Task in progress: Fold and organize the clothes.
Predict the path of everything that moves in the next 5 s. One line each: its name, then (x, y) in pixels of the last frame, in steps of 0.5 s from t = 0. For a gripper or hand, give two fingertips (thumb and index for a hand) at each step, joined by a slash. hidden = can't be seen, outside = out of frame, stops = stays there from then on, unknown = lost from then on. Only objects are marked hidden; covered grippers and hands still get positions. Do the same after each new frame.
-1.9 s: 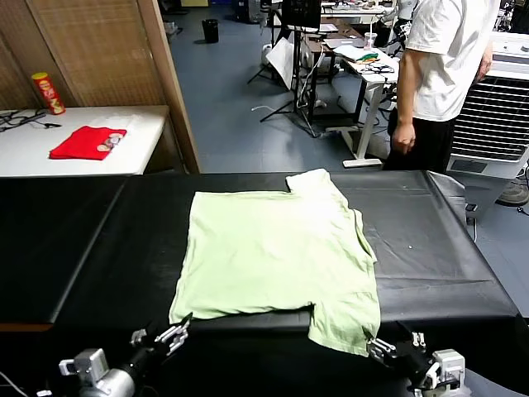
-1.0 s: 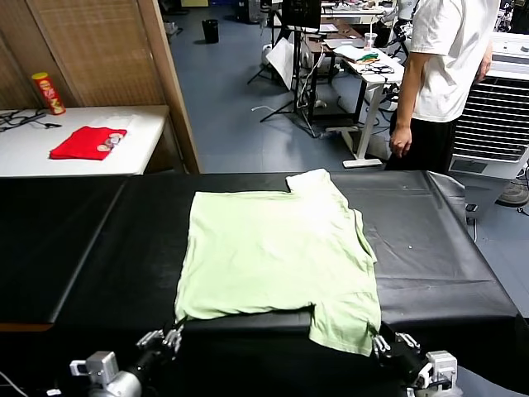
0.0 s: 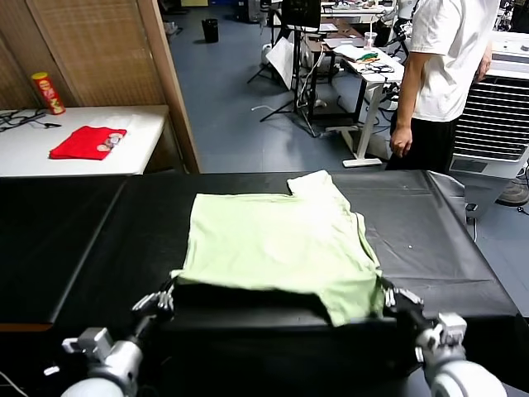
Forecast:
light green shirt: (281, 243) (279, 232) (279, 232) (279, 232) (279, 232) (275, 248) (272, 260) stops
human hand on the left: (407, 150)/(401, 157) (408, 150)/(402, 156) (408, 150)/(402, 156) (407, 151)/(401, 157) (408, 151)/(402, 158) (400, 150)/(393, 156) (392, 143)/(384, 146) (387, 139)/(379, 139) (388, 145)/(381, 147) (389, 146)/(382, 150) (391, 147)/(384, 150)
robot's left gripper: (177, 274)/(180, 274) (185, 255)/(188, 255) (176, 258)/(198, 258) (174, 275)/(203, 274) (185, 280)/(194, 279) (173, 295)/(176, 295) (158, 317)/(177, 318) (159, 263)/(190, 263) (177, 225)/(203, 223) (181, 218)/(205, 215) (186, 220)/(200, 218)
robot's right gripper: (374, 247)/(371, 247) (353, 229)/(349, 229) (377, 247)/(349, 251) (371, 258)/(354, 260) (368, 268)/(366, 269) (368, 300)/(366, 300) (385, 290)/(355, 297) (387, 213)/(357, 217) (352, 198)/(327, 200) (339, 202)/(315, 204) (323, 203)/(319, 203)

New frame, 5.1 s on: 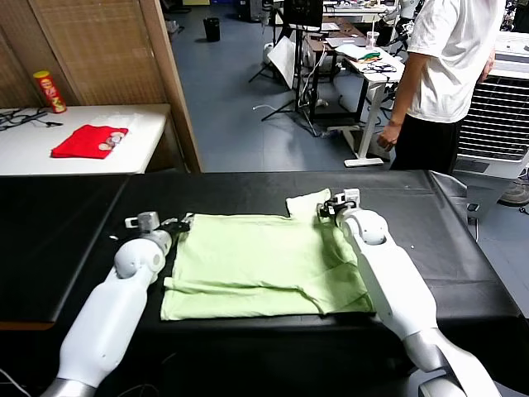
light green shirt: (271, 262) (269, 260) (270, 268) (271, 276) (271, 281) (270, 281) (270, 281) (273, 275) stops
robot's left gripper: (190, 220)/(197, 219) (183, 212)/(185, 212) (170, 227)/(172, 227) (173, 259)/(175, 259) (169, 278)/(175, 279) (153, 266)/(183, 267) (162, 264)/(190, 262) (173, 259)/(176, 258) (171, 242)/(173, 242) (155, 255)/(182, 251) (167, 275)/(192, 270)
robot's right gripper: (323, 201)/(320, 201) (326, 193)/(324, 193) (346, 213)/(343, 213) (345, 244)/(343, 245) (355, 255)/(338, 261) (376, 229)/(346, 236) (356, 234)/(335, 238) (352, 235)/(349, 235) (348, 231)/(338, 232) (373, 224)/(343, 229) (373, 226)/(341, 232)

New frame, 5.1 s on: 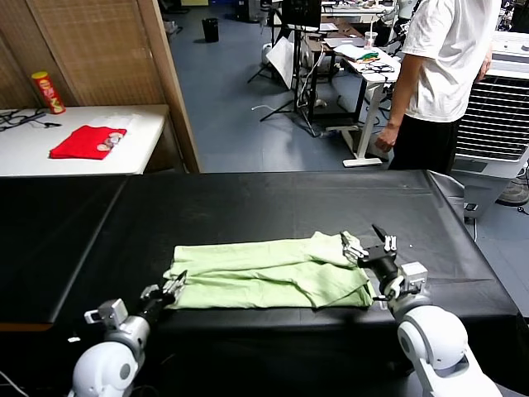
light green shirt: (269, 274) (257, 272) (244, 271) (236, 269) (244, 268) (246, 269) (246, 270) (246, 270) (246, 270) (246, 270) (239, 270)
robot's left gripper: (171, 276)/(191, 272) (170, 268)/(173, 268) (118, 252)/(121, 252) (226, 262)/(229, 262) (261, 253)/(264, 253) (262, 253)/(266, 252) (247, 250)/(271, 239) (199, 250)/(226, 241) (191, 252)/(219, 244) (196, 260)/(218, 249) (202, 268)/(210, 263)
robot's right gripper: (373, 226)/(341, 232) (373, 226)/(341, 231) (375, 230)/(342, 235) (377, 239)/(344, 244) (373, 240)/(341, 245) (360, 240)/(329, 247) (322, 245)/(294, 256) (291, 254)/(264, 269) (320, 243)/(290, 255) (330, 245)/(298, 253) (329, 244)/(297, 252)

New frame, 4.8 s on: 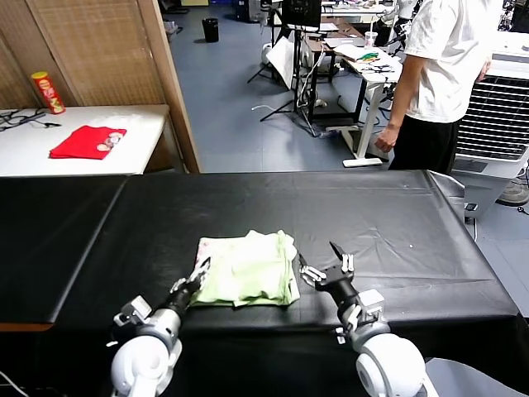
light green shirt: (246, 270) (229, 268) (153, 259) (116, 248) (162, 258) (186, 270) (186, 270) (199, 262) (219, 253) stops
robot's left gripper: (198, 268)/(215, 257) (198, 264)/(200, 262) (126, 249)/(129, 249) (78, 213)/(82, 214) (208, 253)/(211, 253) (227, 259)/(258, 267) (202, 264)/(235, 270) (194, 269)/(227, 274) (185, 270)/(218, 275) (168, 278)/(202, 282) (160, 311)/(195, 314)
robot's right gripper: (330, 244)/(298, 252) (333, 244)/(301, 252) (336, 245)/(304, 253) (337, 247)/(305, 255) (338, 254)/(307, 262) (291, 268)/(264, 273) (251, 263)/(228, 260) (243, 247)/(241, 247) (279, 216)/(267, 231) (340, 251)/(310, 267) (391, 293)/(353, 297)

